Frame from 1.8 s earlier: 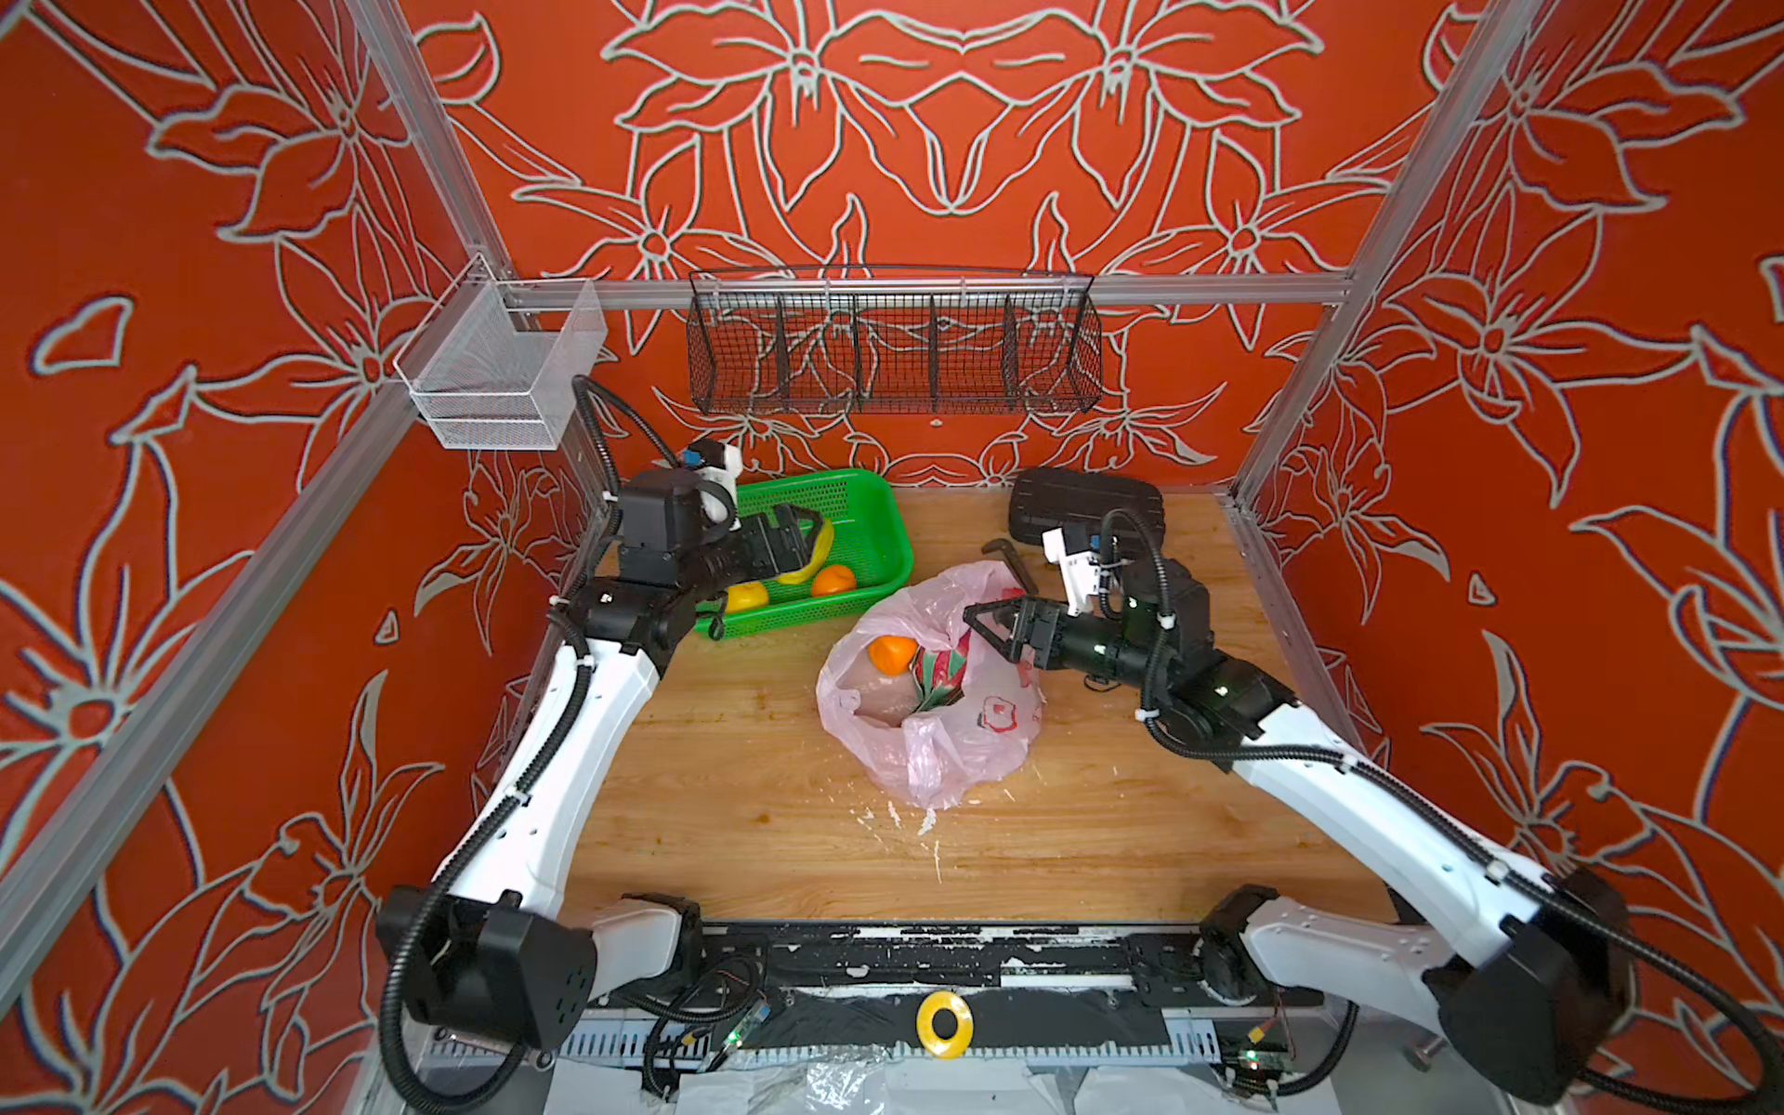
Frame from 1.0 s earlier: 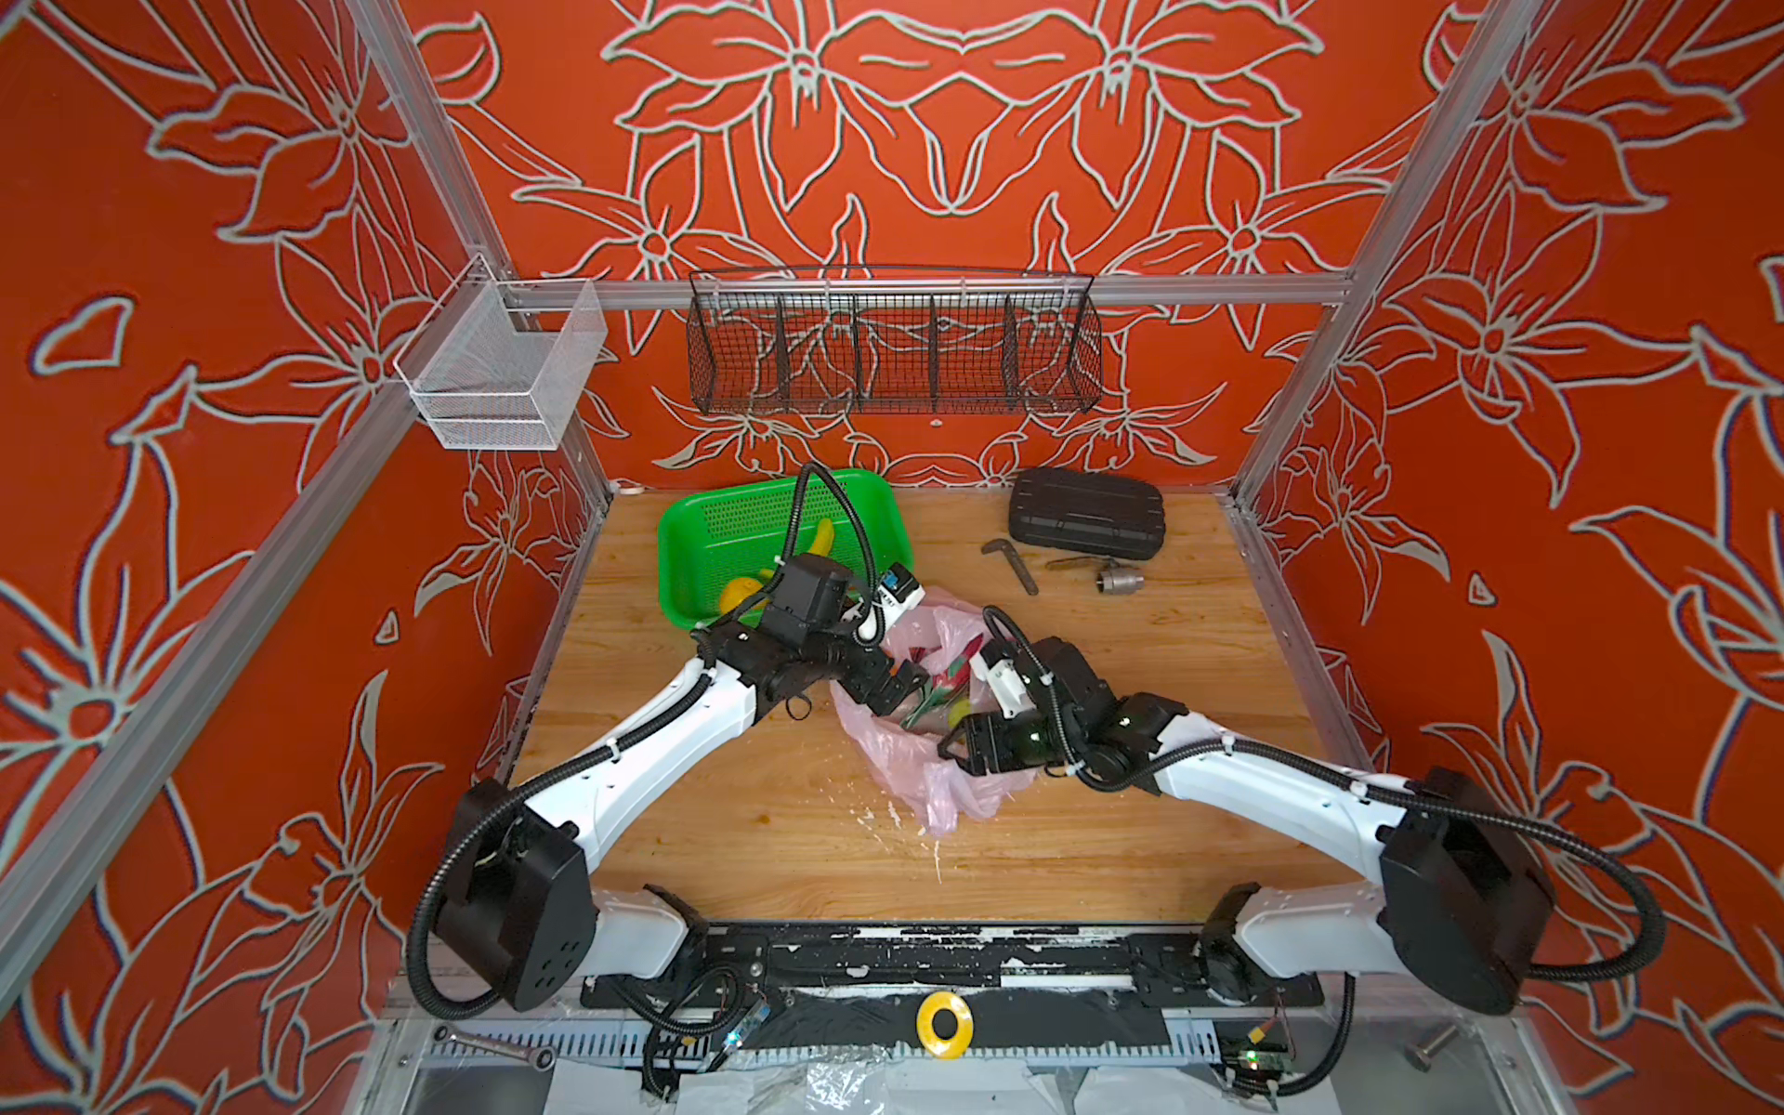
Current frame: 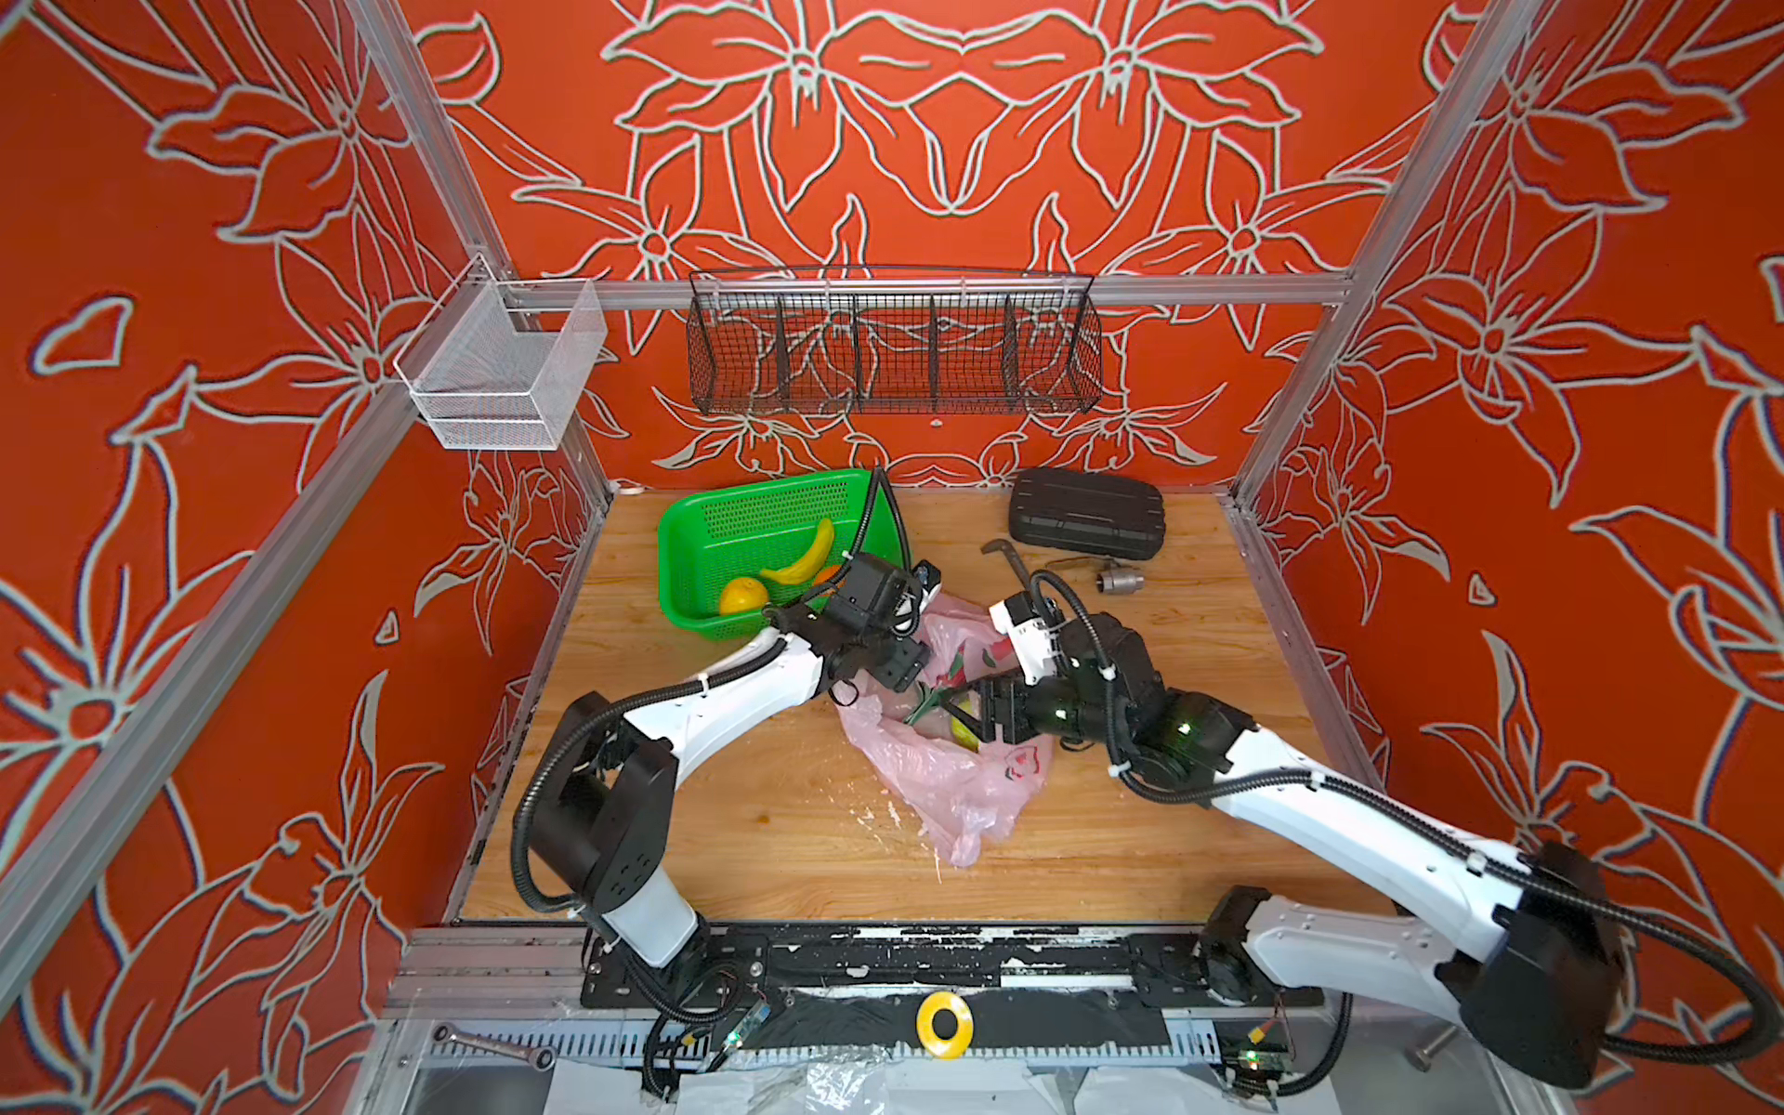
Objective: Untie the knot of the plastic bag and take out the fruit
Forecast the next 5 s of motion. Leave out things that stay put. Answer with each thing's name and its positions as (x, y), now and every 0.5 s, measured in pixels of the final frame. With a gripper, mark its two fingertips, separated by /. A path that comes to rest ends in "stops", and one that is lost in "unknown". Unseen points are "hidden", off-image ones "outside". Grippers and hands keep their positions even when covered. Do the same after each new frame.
large orange: hidden (886, 672) (886, 672) (893, 699) (900, 726) (906, 753) (895, 761) hidden (906, 733) (914, 720) (925, 656)
left gripper: (928, 661)/(909, 689) (878, 667)/(869, 702) (873, 722)/(873, 753) (869, 742)/(866, 771) (865, 762)/(859, 788) (859, 786)/(850, 811) (856, 792)/(847, 817) (853, 792)/(845, 817) (853, 786)/(847, 811) (871, 740)/(849, 782) (914, 689)/(867, 744)
right gripper: (939, 697)/(981, 739) (911, 699)/(948, 734) (895, 741)/(931, 769) (899, 735)/(928, 768) (903, 730)/(925, 767) (903, 733)/(920, 769) (889, 741)/(900, 783) (873, 736)/(881, 772) (898, 720)/(913, 758) (917, 700)/(941, 739) (931, 636)/(962, 677)

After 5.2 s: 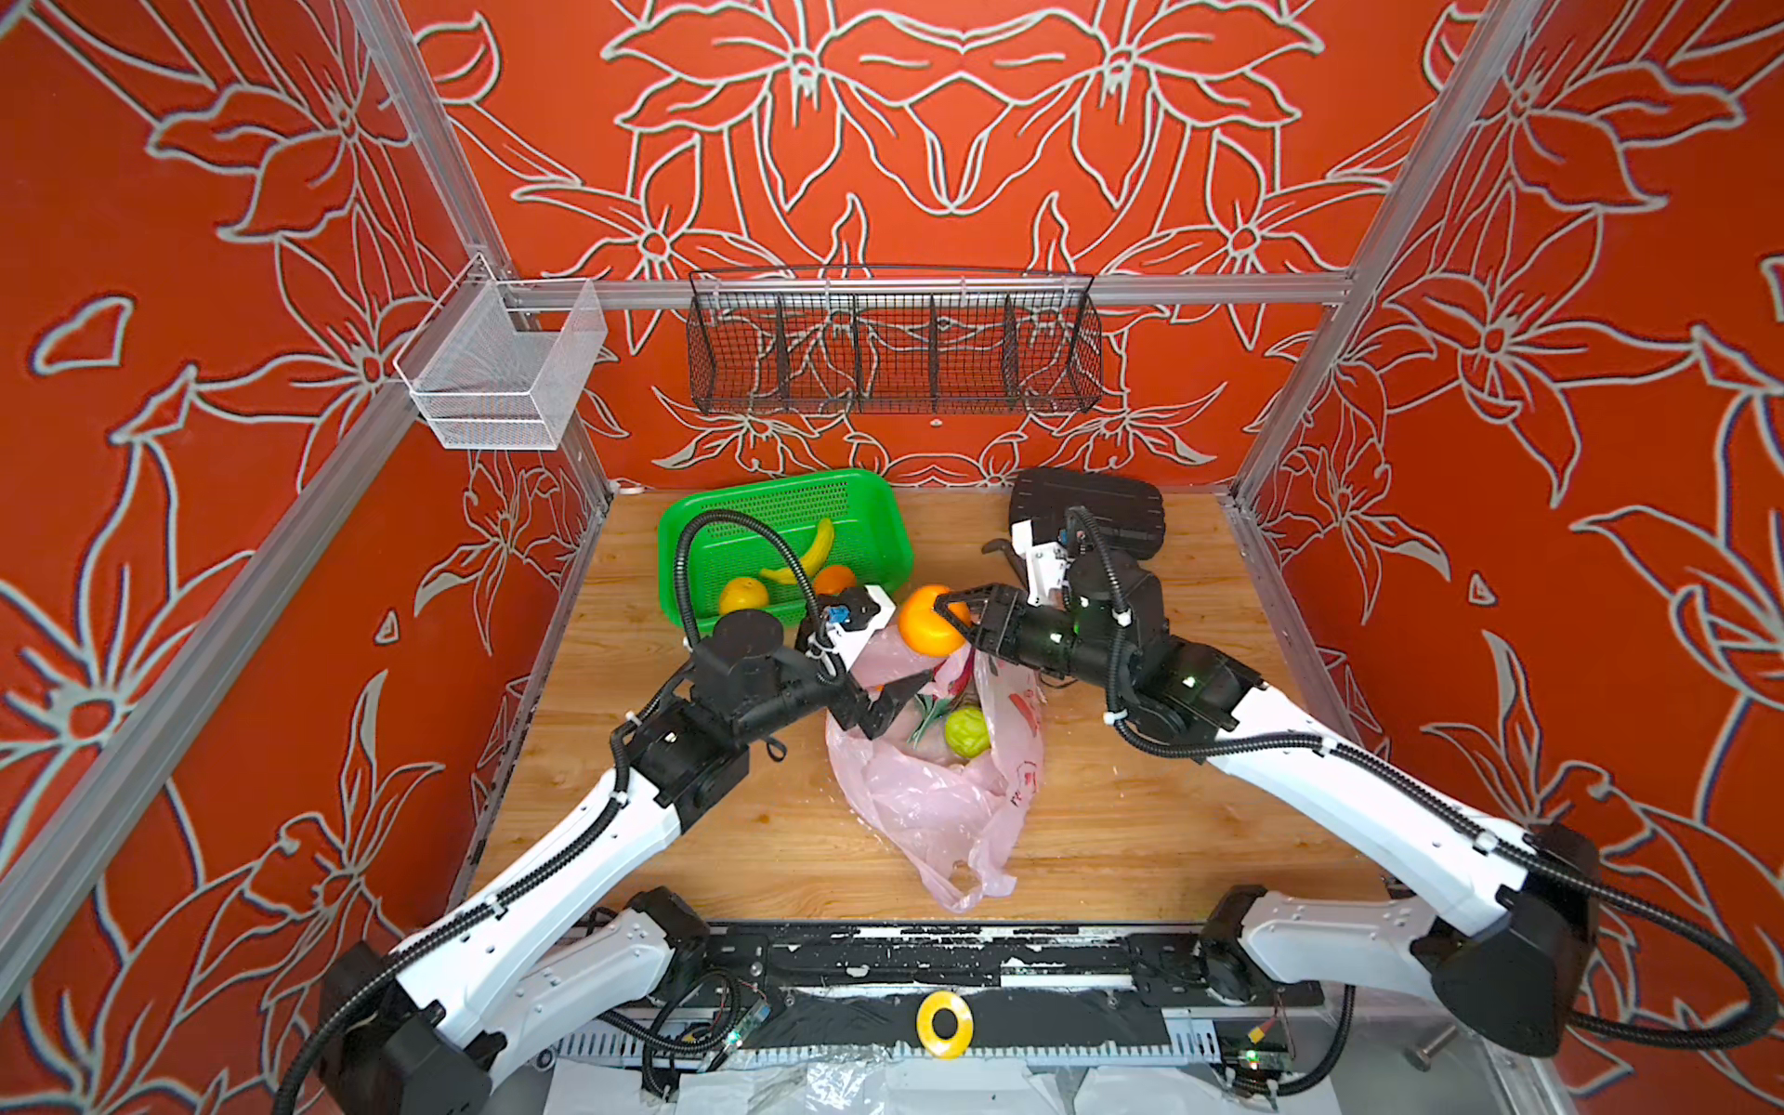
large orange: (928, 619) (920, 622) (904, 605) (803, 517) (776, 564) (792, 591) stops
left gripper: (934, 675)/(878, 730) (948, 647)/(923, 597) (936, 625)/(913, 581) (825, 536)/(817, 509) (795, 554)/(766, 566) (813, 573)/(775, 592) (816, 561)/(783, 581) (832, 579)/(818, 604) (876, 677)/(870, 711) (895, 721)/(890, 756) (900, 732)/(895, 769)
right gripper: (937, 599)/(970, 641) (928, 599)/(964, 641) (933, 591)/(977, 642) (994, 588)/(1033, 653) (1001, 600)/(1040, 667) (1001, 605)/(1040, 672) (994, 613)/(1033, 676) (957, 656)/(995, 707) (912, 723)/(943, 762) (924, 726)/(943, 772) (926, 718)/(944, 764)

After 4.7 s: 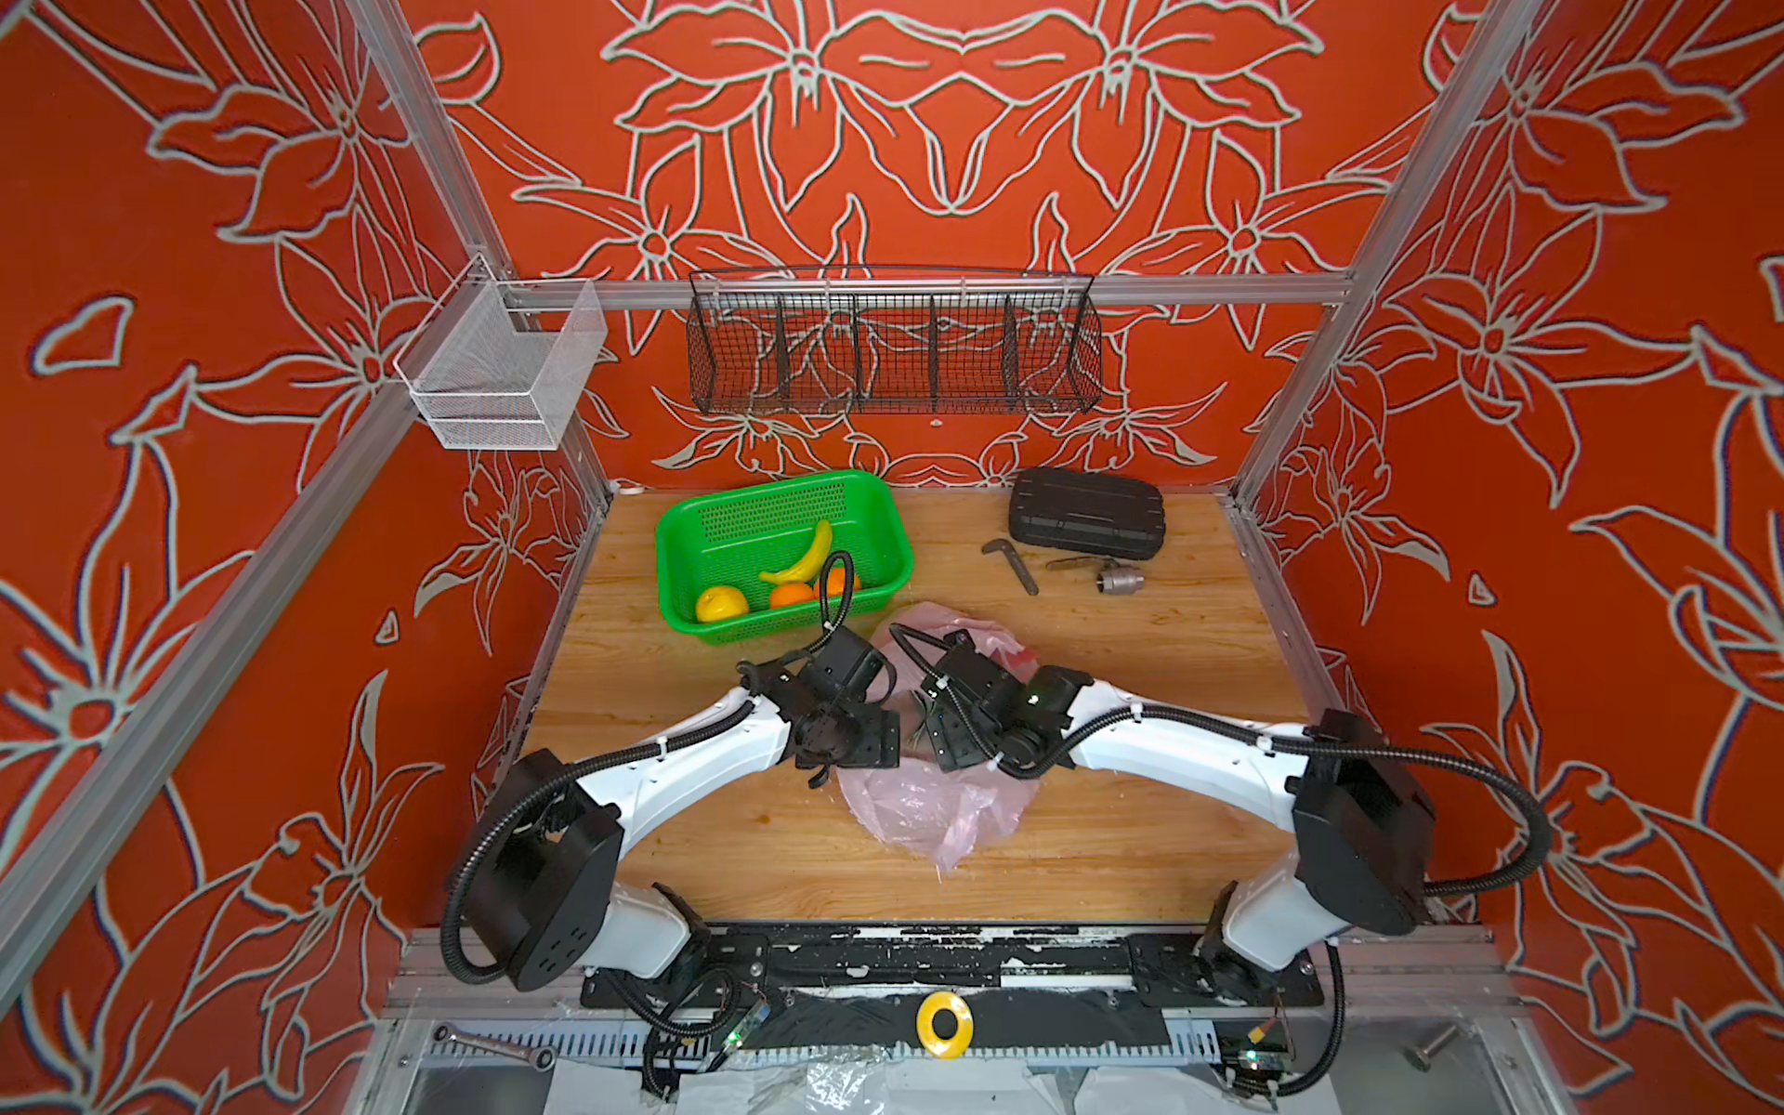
yellow-green pear: hidden hidden hidden hidden (945, 705) (973, 630) (976, 607) (987, 594) (903, 538) hidden hidden
left gripper: (900, 728)/(895, 764) (900, 735)/(895, 773) (900, 739)/(895, 778) (899, 733)/(894, 774) (898, 722)/(878, 769) (951, 697)/(889, 755) (980, 657)/(922, 707) (1003, 630)/(953, 585) (923, 563)/(886, 521) (775, 530)/(758, 555) (780, 532)/(750, 555)
right gripper: (928, 719)/(945, 767) (925, 717)/(943, 763) (927, 714)/(943, 758) (927, 711)/(944, 754) (928, 697)/(959, 739) (959, 616)/(992, 661) (966, 599)/(1003, 645) (970, 588)/(1015, 636) (1023, 594)/(1059, 663) (1023, 599)/(1059, 669) (1043, 605)/(1079, 680)

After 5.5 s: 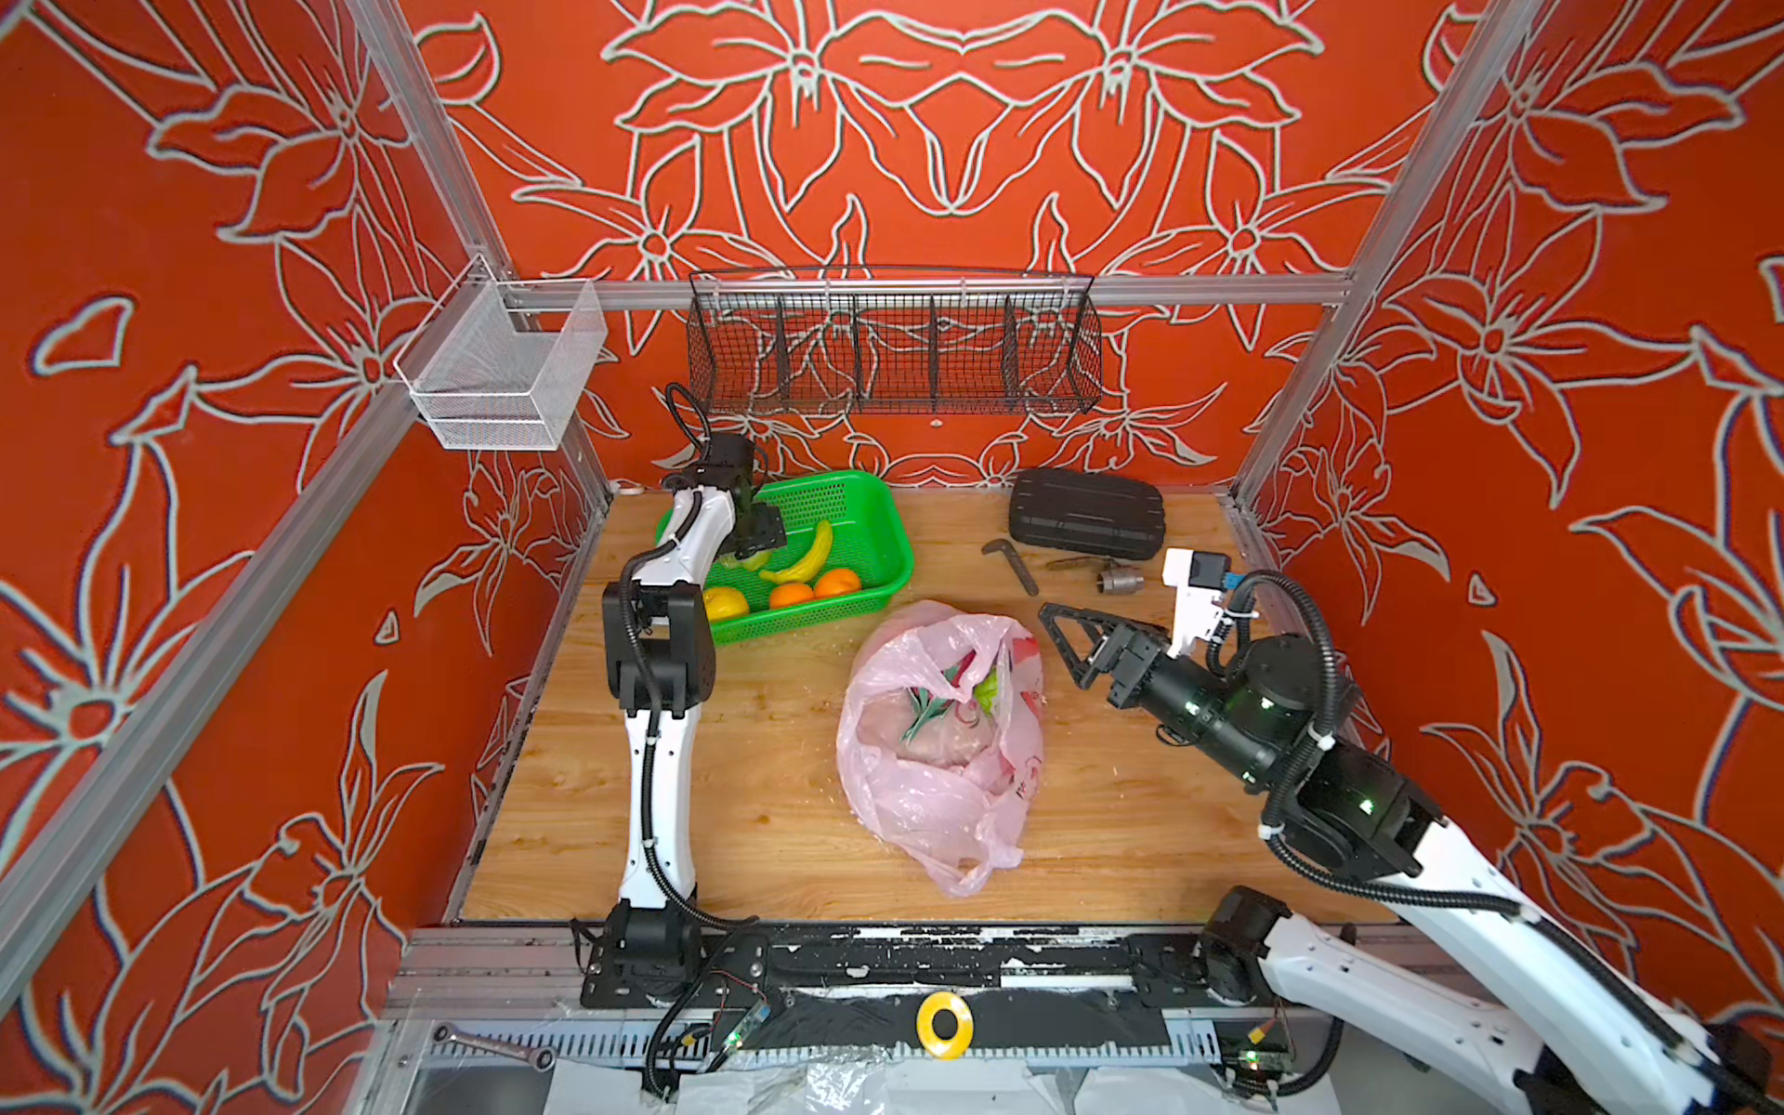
pink plastic bag: (939, 744) (939, 744) (939, 744) (942, 741) (951, 736) (967, 734) (983, 724) (990, 713) stops
green apple: (987, 689) (987, 689) (987, 689) hidden (999, 700) (1001, 697) hidden hidden hidden (1015, 686) (1023, 647)
left gripper: (780, 535)/(744, 555) (805, 509)/(784, 536) (855, 554)/(838, 589) (914, 660)/(893, 700) (920, 684)/(905, 721) (919, 677)/(906, 710) (923, 663)/(911, 698) (926, 663)/(914, 699) (934, 662)/(920, 698) (943, 661)/(927, 697) (973, 651)/(939, 694)
right gripper: (1043, 608)/(1079, 683) (1004, 627)/(1042, 690) (956, 663)/(994, 712) (943, 716)/(968, 758) (983, 730)/(992, 775) (986, 701)/(992, 745) (980, 674)/(982, 715) (976, 665)/(982, 704) (983, 675)/(998, 714) (990, 686)/(1013, 725) (1000, 646)/(1033, 689)

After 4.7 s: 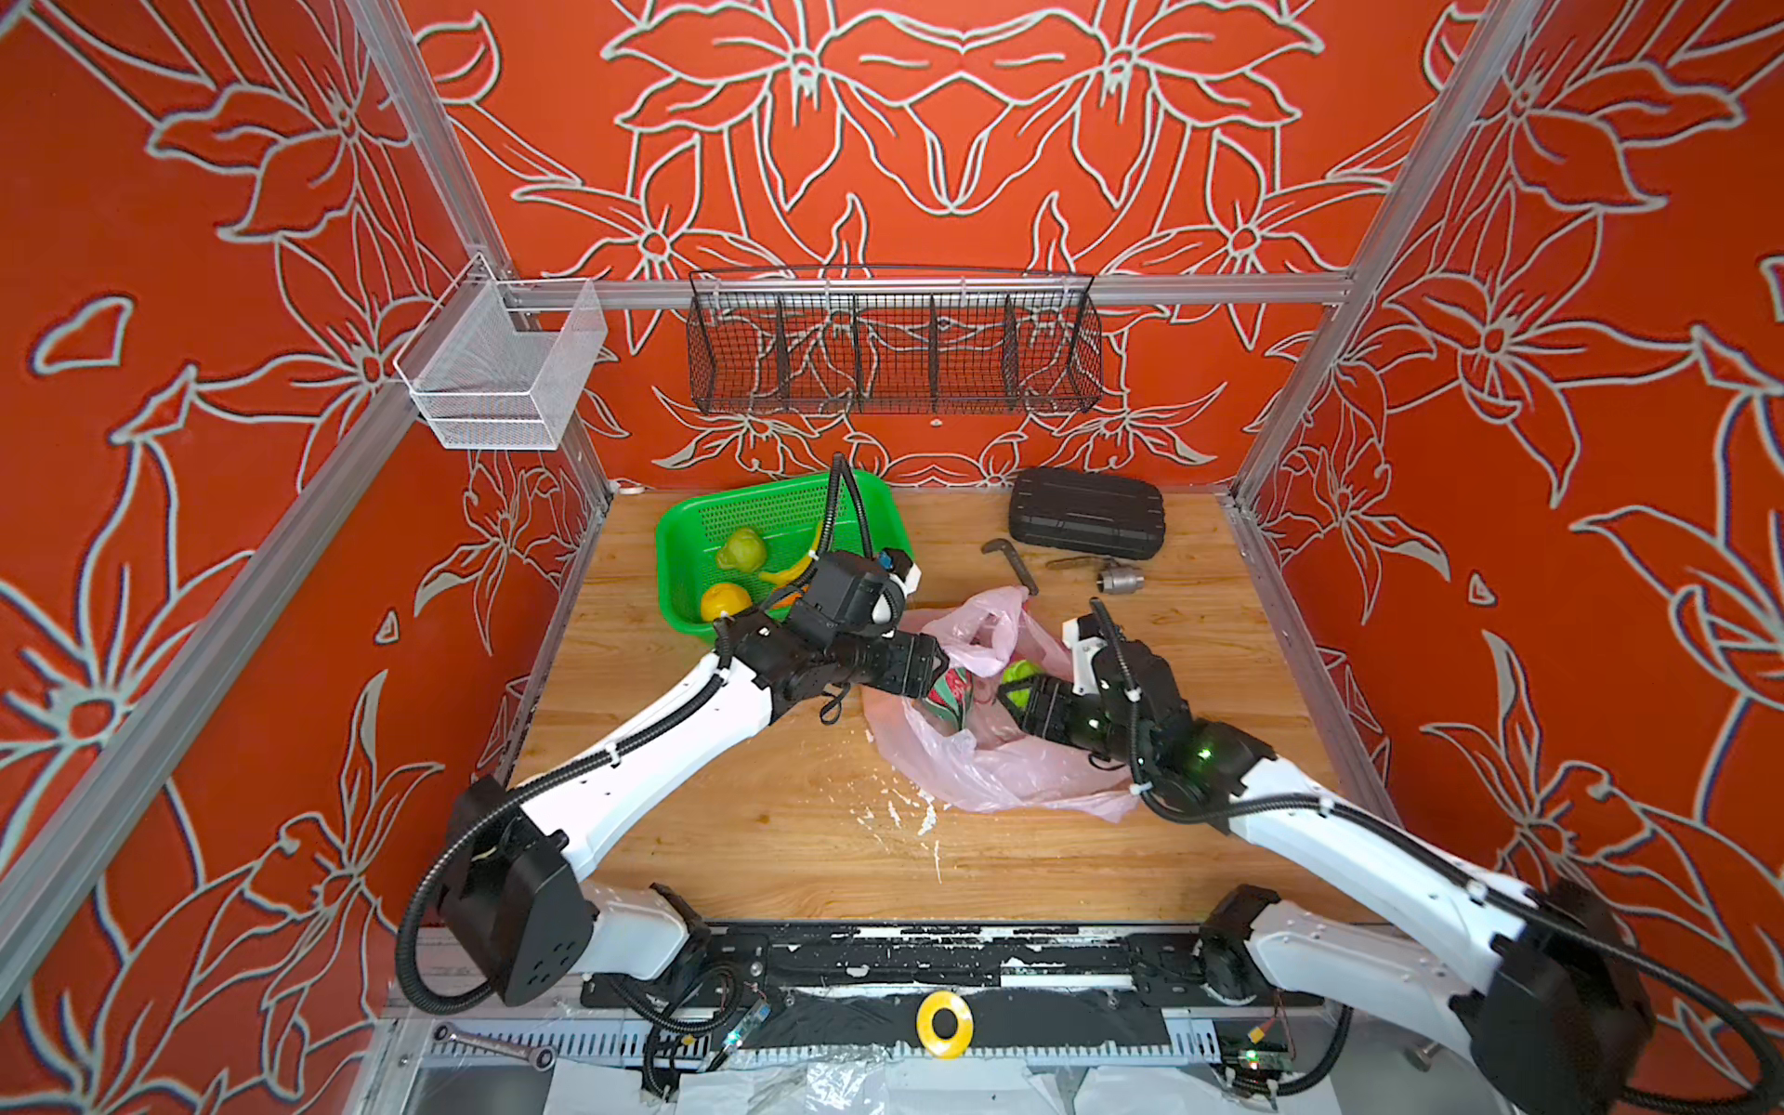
green apple: (1020, 686) (1026, 621) (1019, 578) (1011, 568) (1009, 566) hidden hidden hidden (789, 550) (789, 552) hidden
left gripper: (948, 658)/(928, 697) (989, 646)/(946, 692) (1028, 622)/(973, 652) (1035, 600)/(998, 549) (1006, 585)/(978, 547) (892, 542)/(876, 548) (819, 521)/(799, 548) (818, 523)/(783, 545) (825, 528)/(784, 549) (845, 534)/(820, 564) (945, 599)/(922, 641)
right gripper: (998, 689)/(1026, 730) (1001, 617)/(1038, 661) (997, 567)/(1039, 612) (995, 560)/(1039, 609) (996, 560)/(1048, 629) (1012, 572)/(1061, 635) (1017, 584)/(1068, 643) (1019, 592)/(1069, 653) (1025, 596)/(1072, 658) (1020, 611)/(1064, 664) (1006, 641)/(1045, 680)

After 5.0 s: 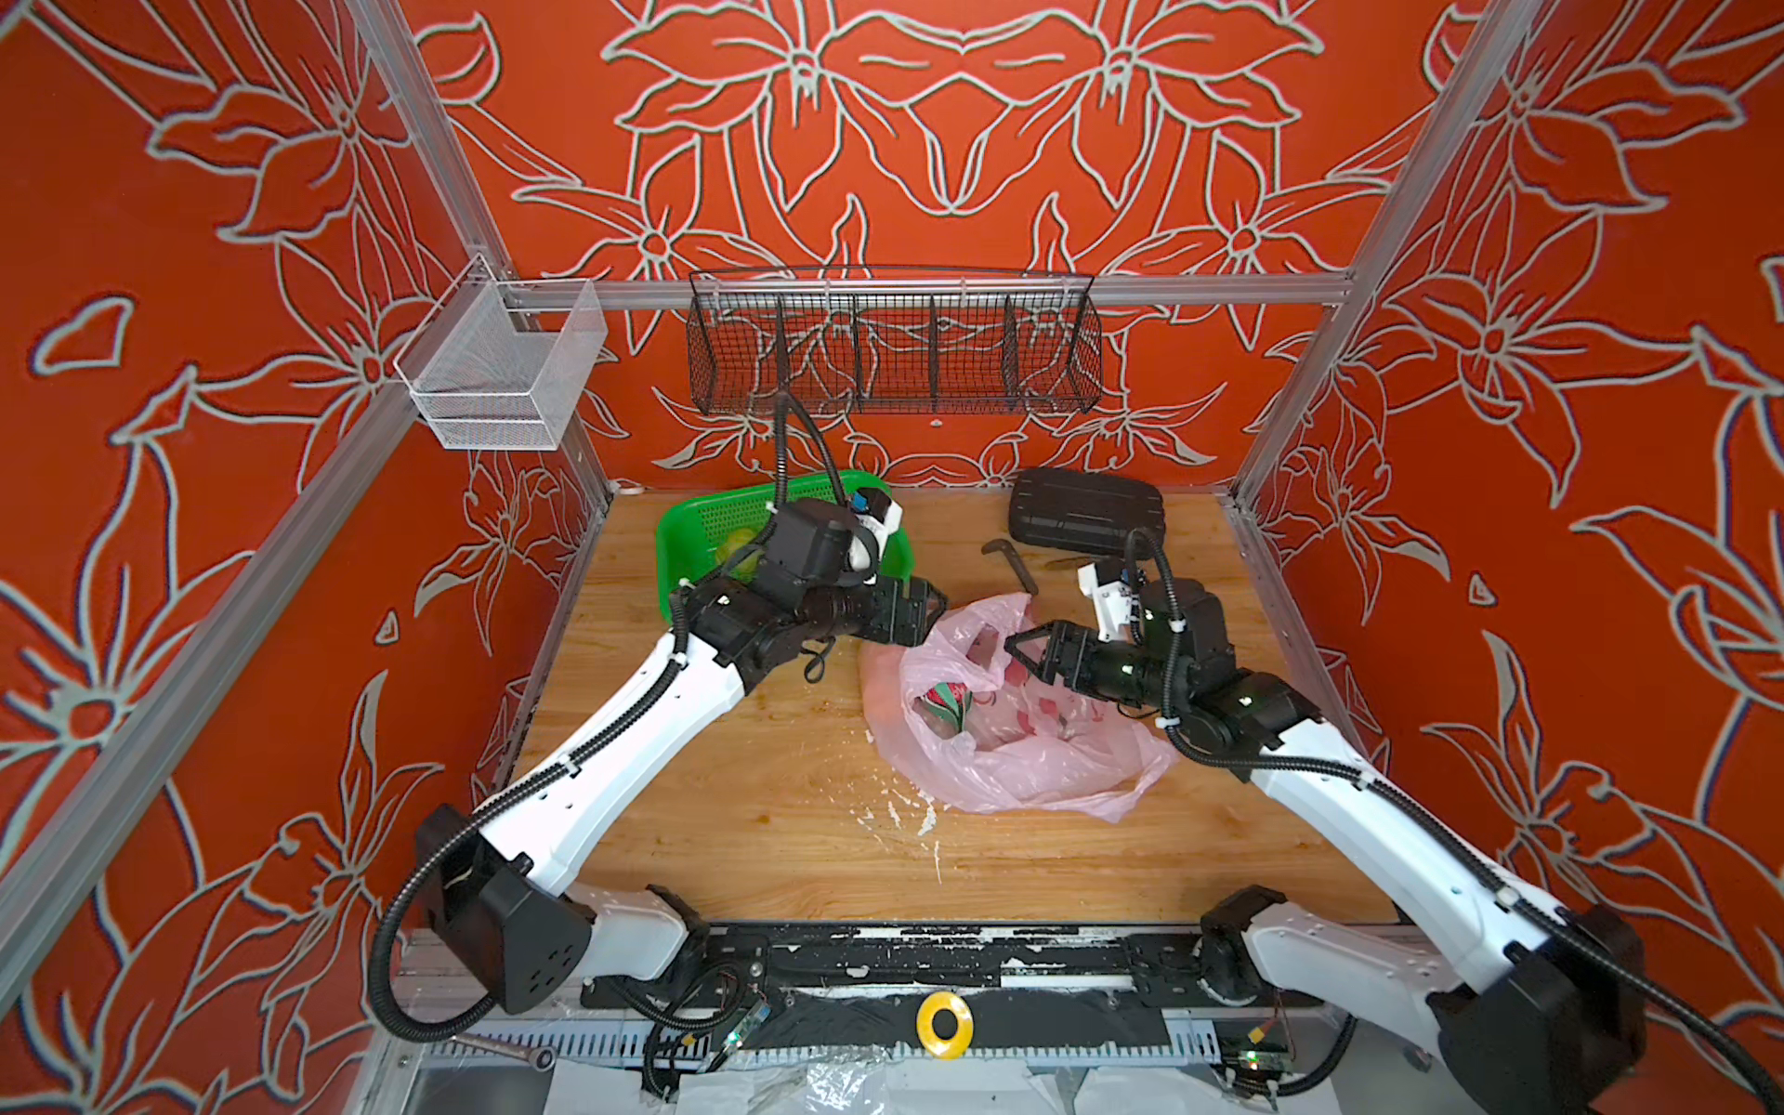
red dragon fruit with green tips: (942, 705) (948, 711) hidden (976, 686) hidden hidden hidden (976, 680) (1023, 677) (1043, 685) (1063, 692)
small orange fruit: hidden hidden hidden (903, 697) (901, 701) hidden (898, 711) (909, 702) (934, 722) hidden hidden
left gripper: (945, 599)/(923, 641) (953, 691)/(934, 725) (911, 730)/(898, 761) (900, 686)/(891, 721) (904, 682)/(891, 716) (900, 683)/(886, 717) (900, 686)/(886, 719) (906, 677)/(892, 714) (942, 694)/(923, 725) (947, 724)/(928, 747) (955, 713)/(928, 744)
right gripper: (1006, 641)/(1045, 680) (978, 714)/(1012, 744) (948, 775)/(978, 800) (941, 721)/(965, 761) (919, 691)/(935, 733) (907, 683)/(926, 723) (911, 686)/(931, 730) (962, 711)/(984, 753) (981, 702)/(1003, 750) (1023, 653)/(1018, 701) (1043, 664)/(1061, 722)

